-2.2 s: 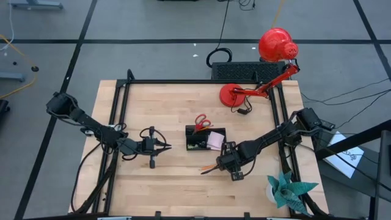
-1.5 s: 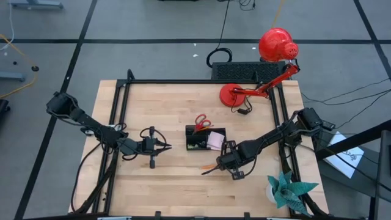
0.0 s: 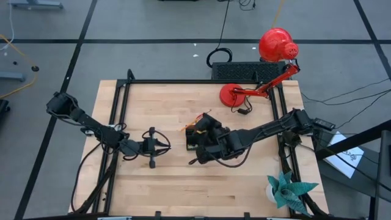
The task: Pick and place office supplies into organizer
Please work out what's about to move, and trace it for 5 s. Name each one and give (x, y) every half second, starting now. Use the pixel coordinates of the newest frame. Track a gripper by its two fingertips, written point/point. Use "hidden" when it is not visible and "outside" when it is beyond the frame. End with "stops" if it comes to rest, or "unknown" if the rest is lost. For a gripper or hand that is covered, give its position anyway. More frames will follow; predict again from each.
robot's left gripper: (171, 146)/(171, 148) (171, 154)/(171, 156) (171, 153)/(171, 155) (171, 153)/(171, 156) (171, 153)/(170, 155) (171, 153)/(170, 155) (171, 153)/(170, 155) (171, 153)/(170, 155) (171, 153)/(171, 155) (174, 145)/(174, 147) (177, 136)/(177, 138)
robot's right gripper: (207, 112)/(206, 112) (209, 112)/(208, 112) (207, 110)/(206, 110) (204, 112)/(203, 112) (203, 116)/(202, 116) (204, 122)/(204, 122) (203, 124)/(200, 124) (210, 110)/(209, 109) (230, 112)/(231, 107) (234, 127)/(234, 123) (242, 132)/(242, 132)

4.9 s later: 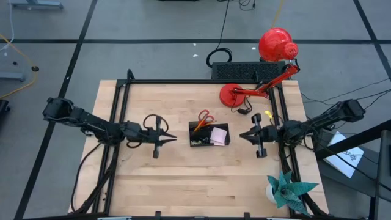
robot's left gripper: (177, 138)/(177, 140) (175, 132)/(175, 133) (160, 136)/(160, 136) (154, 130)/(154, 130) (154, 128)/(154, 128) (154, 131)/(154, 131) stops
robot's right gripper: (240, 134)/(240, 134) (240, 130)/(240, 130) (242, 132)/(242, 132) (246, 131)/(246, 131) (249, 127)/(249, 127) stops

